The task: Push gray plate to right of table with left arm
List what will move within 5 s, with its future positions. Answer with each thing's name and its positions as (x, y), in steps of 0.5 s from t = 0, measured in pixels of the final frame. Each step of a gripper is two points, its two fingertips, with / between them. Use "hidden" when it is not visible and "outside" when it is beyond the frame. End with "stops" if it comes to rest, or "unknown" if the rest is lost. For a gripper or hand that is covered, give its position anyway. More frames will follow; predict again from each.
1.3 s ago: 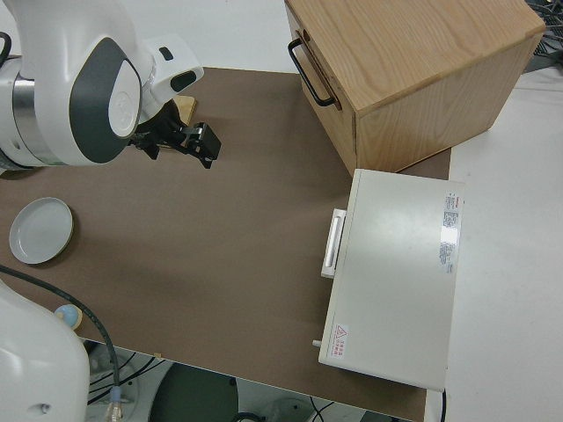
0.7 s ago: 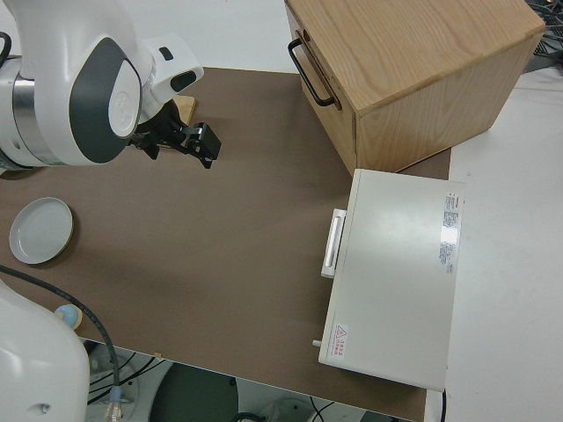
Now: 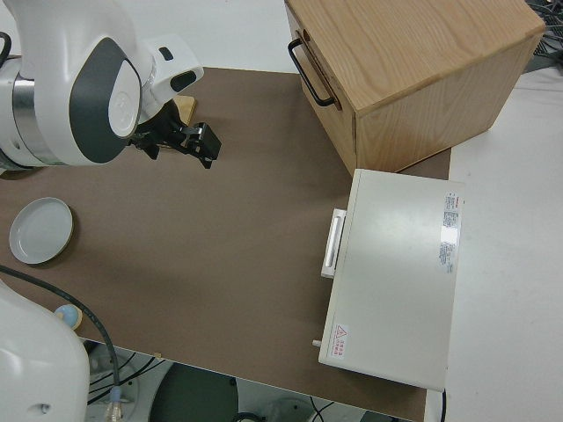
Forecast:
gray plate: (40, 230) (40, 230) (40, 230) (41, 230) (43, 231) (44, 231) (55, 230) (89, 224) (121, 221) (146, 225) (168, 231)
left gripper: outside outside outside (12, 220)/(15, 215) (15, 226)/(17, 221) (18, 233)/(20, 228) (28, 236)/(30, 231) (60, 231)/(61, 225) (90, 228)/(92, 223) (115, 233)/(118, 228) (137, 240)/(139, 234)

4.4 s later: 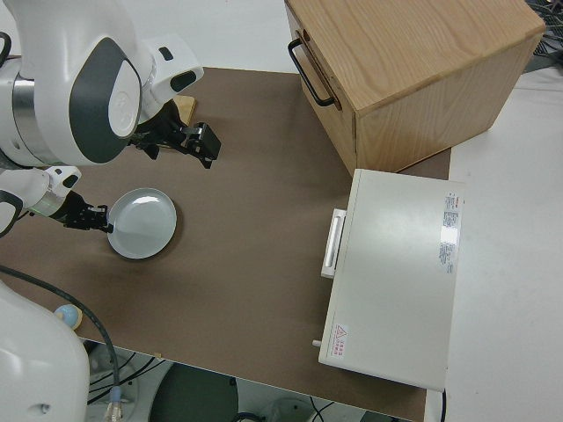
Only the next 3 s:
gray plate: (142, 223) (164, 230) (186, 236) (196, 238) stops
left gripper: (111, 232)/(114, 227) (133, 238)/(135, 233) (155, 245)/(157, 239) (144, 228)/(146, 223) (111, 197)/(113, 191) outside outside

